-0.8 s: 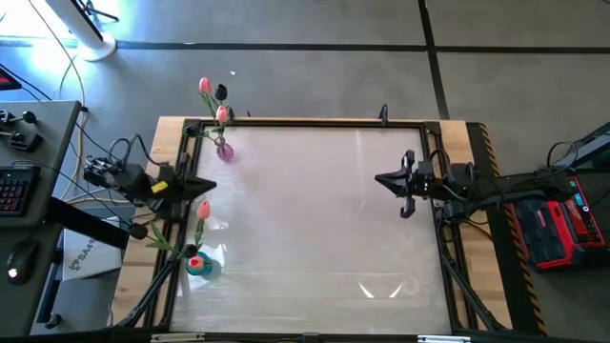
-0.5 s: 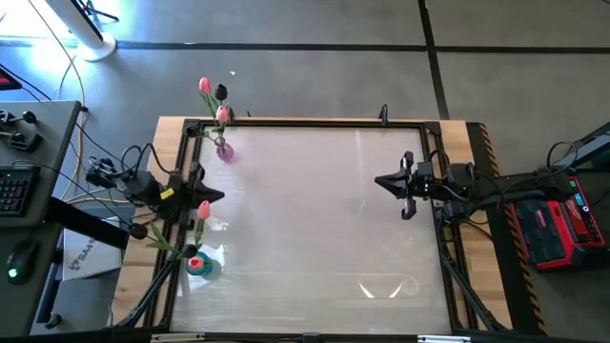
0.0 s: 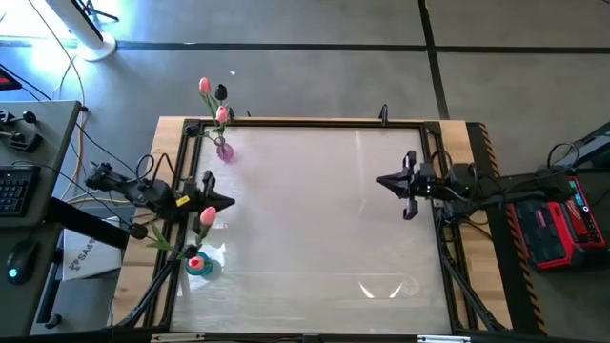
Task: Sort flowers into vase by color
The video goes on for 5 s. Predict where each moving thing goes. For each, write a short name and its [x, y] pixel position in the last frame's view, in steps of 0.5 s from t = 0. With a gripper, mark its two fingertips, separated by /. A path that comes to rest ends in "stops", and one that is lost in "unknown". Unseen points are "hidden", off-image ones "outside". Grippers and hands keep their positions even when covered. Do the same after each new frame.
robot's right gripper: [376, 179]/[376, 179] [383, 175]/[383, 175] [382, 181]/[382, 181] [382, 184]/[382, 184] [379, 186]/[379, 186] [386, 184]/[386, 184] [386, 183]/[386, 183] [386, 184]/[386, 184] [385, 192]/[385, 192] stops

